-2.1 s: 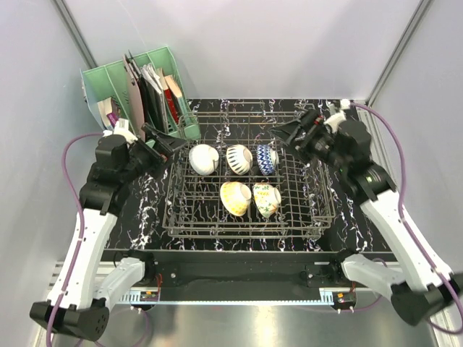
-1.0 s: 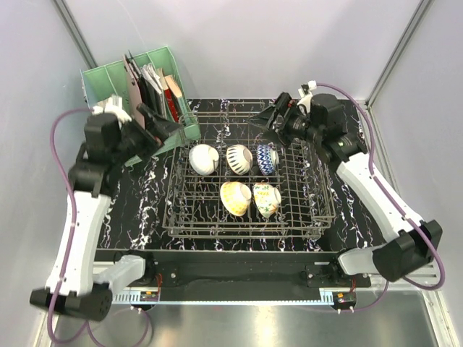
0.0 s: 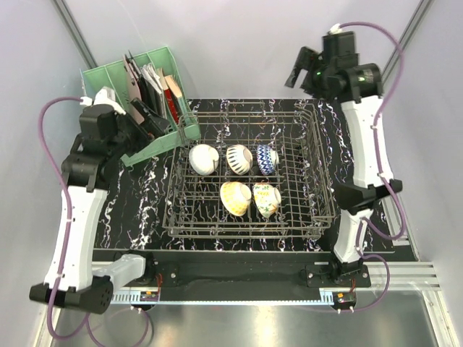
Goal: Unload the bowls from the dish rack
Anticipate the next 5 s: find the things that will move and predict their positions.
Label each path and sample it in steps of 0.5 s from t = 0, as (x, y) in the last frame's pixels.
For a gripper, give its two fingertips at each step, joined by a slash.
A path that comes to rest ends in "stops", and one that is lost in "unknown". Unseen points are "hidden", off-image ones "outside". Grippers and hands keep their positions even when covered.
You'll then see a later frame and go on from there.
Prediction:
robot's left gripper: (148, 138)/(169, 122) (153, 154)/(174, 139) (153, 160)/(175, 145) (149, 160)/(171, 145) (143, 140)/(166, 124) (145, 154)/(168, 139) (147, 167)/(171, 154) (155, 174)/(179, 165) (160, 174)/(178, 168) (173, 171)/(174, 171) (179, 169)/(179, 169)
robot's right gripper: (287, 84)/(312, 94) (235, 121)/(260, 126) (245, 133)/(270, 138) (298, 131)/(324, 144) (288, 139)/(311, 153) (223, 147)/(247, 156) (240, 165)/(266, 172) (313, 153)/(339, 167) (310, 155)/(332, 166) (317, 162)/(317, 162) (322, 162)/(322, 162)

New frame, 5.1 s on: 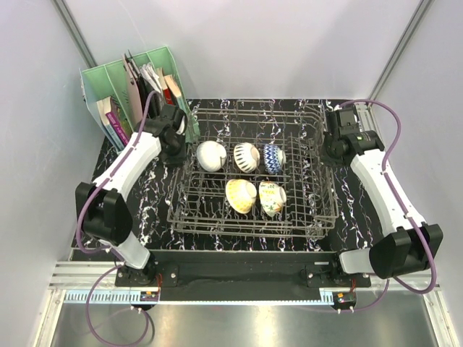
wire dish rack: (255, 171) (262, 161) (269, 152) (271, 148) stops
plain white bowl: (211, 156) (217, 148) (223, 139) (224, 136) stops
dark-striped white bowl: (246, 158) (251, 148) (256, 139) (258, 136) stops
blue zigzag bowl: (273, 159) (278, 150) (282, 140) (284, 136) stops
yellow patterned bowl: (241, 196) (248, 185) (254, 174) (256, 170) stops
floral bowl: (272, 198) (278, 187) (284, 176) (286, 171) stops
robot's left gripper: (183, 167)/(183, 167) (201, 151)/(201, 151) (199, 146)/(199, 146) (199, 144)/(199, 144) (196, 149)/(215, 146) (180, 108)/(201, 101) (213, 126)/(231, 120) (209, 131)/(227, 125) (211, 133)/(228, 127) (218, 123)/(236, 117) (230, 125)/(248, 121)
robot's right gripper: (327, 163)/(327, 163) (344, 159)/(344, 159) (337, 138)/(337, 139) (335, 136)/(336, 136) (323, 119)/(342, 128) (338, 86)/(354, 98) (276, 120)/(288, 131) (277, 127)/(288, 138) (277, 128)/(288, 138) (276, 131)/(288, 141) (277, 132)/(290, 142)

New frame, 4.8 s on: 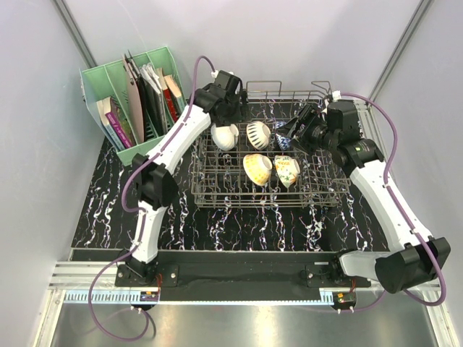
robot's left gripper: (230, 124)/(249, 120) (227, 127)/(245, 124) (215, 126)/(233, 123) (206, 127)/(224, 123) (210, 132)/(227, 128) (211, 130)/(228, 124) (213, 131)/(226, 126) (215, 131)/(228, 125) (217, 132)/(226, 127) (219, 131)/(226, 127) (223, 131)/(233, 124)
robot's right gripper: (278, 130)/(290, 141) (278, 141)/(290, 151) (280, 143)/(292, 154) stops

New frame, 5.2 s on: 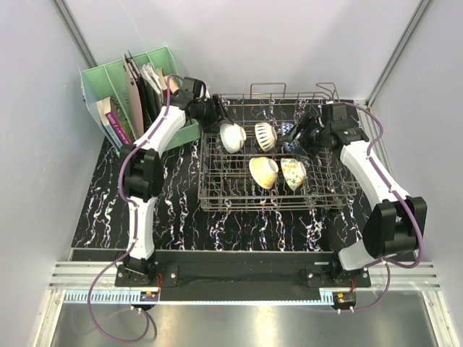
dark-striped white bowl: (265, 137) (266, 137) (267, 137) (268, 137) (268, 138) (268, 138) (265, 141) (261, 145) (259, 146) stops
robot's left gripper: (224, 130)/(234, 124) (225, 131)/(230, 127) (225, 130)/(229, 127) (226, 130)/(229, 127) (226, 130)/(230, 126) (227, 130)/(234, 125) (237, 129)/(238, 129) (244, 134)/(244, 134) (241, 133)/(241, 133) (238, 134)/(238, 134) (235, 136)/(235, 136)
robot's right gripper: (282, 139)/(293, 151) (281, 140)/(292, 150) (262, 123)/(273, 131) (242, 132)/(253, 141) (237, 132)/(248, 140) (235, 130)/(245, 138) (236, 126)/(246, 135) (238, 124)/(247, 133) (238, 124)/(247, 133) (239, 123)/(248, 132) (245, 124)/(254, 133)

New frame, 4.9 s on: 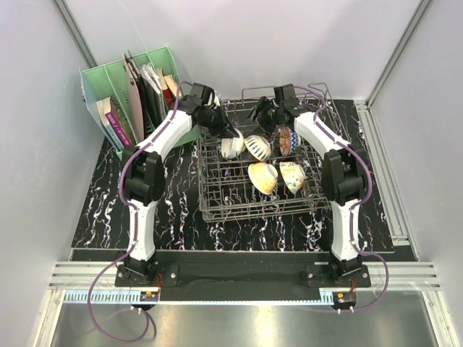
plain white bowl: (233, 143) (232, 142) (231, 142) (231, 138) (214, 129) (212, 129) (225, 135) (223, 136) (205, 135) (185, 151) (166, 170)
robot's left gripper: (236, 136)/(237, 136) (232, 135)/(232, 135) (230, 135)/(231, 134) (230, 134)/(230, 133) (219, 120)/(219, 120) (220, 121)/(220, 121) (238, 131)/(239, 130) (233, 131)/(233, 131) (220, 133)/(221, 133) (194, 147)/(194, 147) (183, 169)/(184, 169)
robot's right gripper: (243, 124)/(252, 133) (247, 126)/(256, 134) (250, 133)/(259, 141) (250, 134)/(259, 141) (247, 136)/(257, 143) (247, 135)/(256, 143) (253, 127)/(263, 136) (255, 119)/(265, 127) (259, 120)/(269, 129) (262, 124)/(274, 132) (264, 129)/(276, 137)

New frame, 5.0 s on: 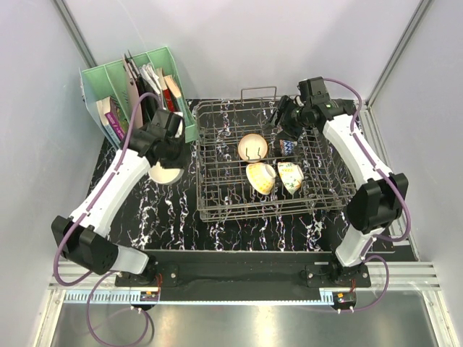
plain white bowl: (166, 168) (166, 184) (166, 197) (166, 205) stops
robot's left gripper: (184, 167)/(184, 167) (183, 182)/(183, 182) (183, 194)/(183, 194) (183, 201)/(183, 201) (179, 207)/(187, 205) (172, 172)/(187, 167) (218, 133)/(233, 131) (226, 133)/(242, 136) (234, 139)/(249, 144) (238, 138)/(252, 143) (238, 142)/(249, 145)
robot's right gripper: (264, 128)/(276, 137) (266, 129)/(279, 138) (273, 134)/(285, 142) (274, 133)/(286, 142) (275, 134)/(287, 143) (275, 136)/(287, 145) (277, 139)/(289, 149) (277, 147)/(290, 157) stops

